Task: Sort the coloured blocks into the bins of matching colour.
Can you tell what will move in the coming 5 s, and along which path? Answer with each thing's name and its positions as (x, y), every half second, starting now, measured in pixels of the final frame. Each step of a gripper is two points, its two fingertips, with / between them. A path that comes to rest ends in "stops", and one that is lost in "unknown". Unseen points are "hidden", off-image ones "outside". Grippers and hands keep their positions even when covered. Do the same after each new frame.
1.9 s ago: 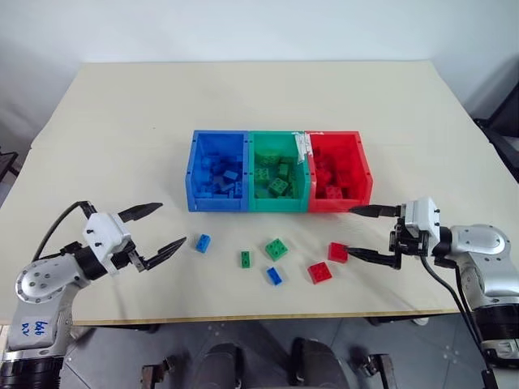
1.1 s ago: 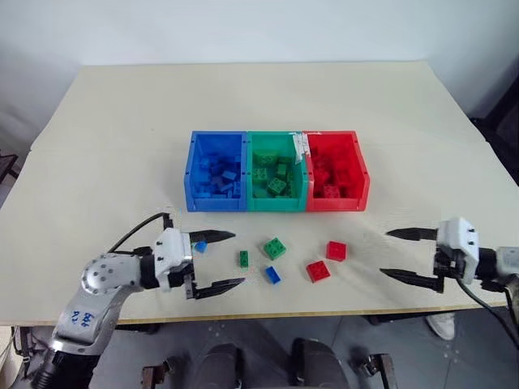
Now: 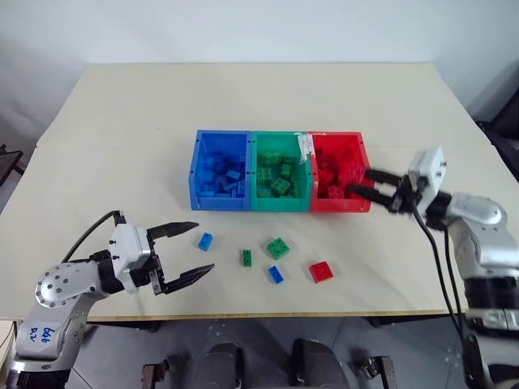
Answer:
red square block: (350, 174) (337, 169) (333, 168) (339, 169) (337, 168) (334, 168) (338, 169) (332, 167) stops
red square block: (321, 271) (322, 273) (319, 271) (323, 272) (337, 212) (350, 152) (353, 172) (347, 173) stops
green square block: (277, 248) (278, 250) (276, 248) (280, 248) (278, 248) (277, 249) (280, 249) (276, 248) (275, 249) (272, 244) (276, 222)
left gripper: (200, 224)/(215, 264) (200, 214)/(217, 254) (238, 230)/(242, 274) (208, 250)/(216, 293) (209, 232)/(222, 274) (211, 214)/(229, 254) (220, 219)/(232, 260) (198, 230)/(211, 269) (187, 243)/(203, 282) (190, 242)/(206, 283) (200, 238)/(215, 279)
right gripper: (364, 173)/(346, 186) (367, 148)/(343, 173) (423, 210)/(405, 243) (323, 248)/(333, 289) (339, 198)/(338, 224) (355, 148)/(342, 160) (385, 184)/(371, 215) (344, 212)/(342, 250) (290, 227)/(295, 262) (275, 233)/(276, 254) (302, 229)/(300, 252)

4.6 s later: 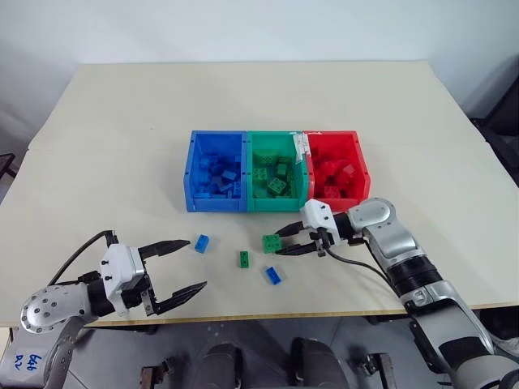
green square block: (272, 243) (277, 217) (282, 191) (285, 176) (288, 176) (291, 177) stops
small blue block: (272, 276) (272, 276) (272, 276) (261, 272) (203, 257) (146, 241) (47, 186) hidden hidden hidden hidden
left gripper: (191, 241)/(208, 282) (202, 237)/(217, 278) (213, 232)/(226, 273) (219, 230)/(231, 271) (209, 234)/(223, 274) (199, 238)/(214, 278) (192, 236)/(209, 275) (182, 232)/(201, 267) (172, 227)/(193, 260) (208, 231)/(221, 267) (259, 244)/(261, 277)
right gripper: (274, 234)/(274, 252) (309, 227)/(307, 252) (345, 221)/(339, 253) (365, 227)/(358, 261) (326, 242)/(322, 266) (287, 257)/(285, 271) (283, 257)/(282, 265) (312, 238)/(308, 259) (341, 219)/(335, 254) (363, 221)/(354, 261) (378, 232)/(367, 273)

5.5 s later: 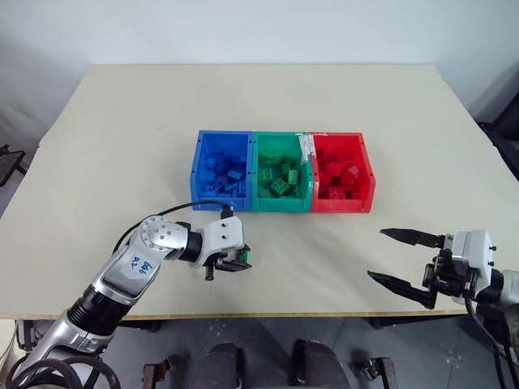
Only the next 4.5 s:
small green block: (243, 255) (279, 175) (286, 154) (283, 158) (280, 162) (279, 162) (278, 161) (281, 162) (276, 161) (280, 162)
small blue block: hidden (214, 238) (211, 240) (210, 240) (208, 241) (208, 239) (206, 237) (217, 160) (216, 165) (225, 168)
left gripper: (250, 248)/(252, 266) (280, 166)/(291, 182) (262, 162)/(275, 180) (209, 193)/(228, 217) (156, 224)/(180, 254) (183, 227)/(202, 246) (202, 233)/(213, 240) (210, 158)/(225, 166) (219, 149)/(241, 170) (152, 207)/(170, 241)
right gripper: (379, 231)/(367, 272) (403, 202)/(376, 233) (388, 200)/(365, 232) (355, 207)/(344, 244) (322, 214)/(323, 257) (336, 219)/(332, 260) (345, 224)/(337, 266) (370, 196)/(345, 230) (371, 190)/(344, 223) (350, 200)/(337, 238)

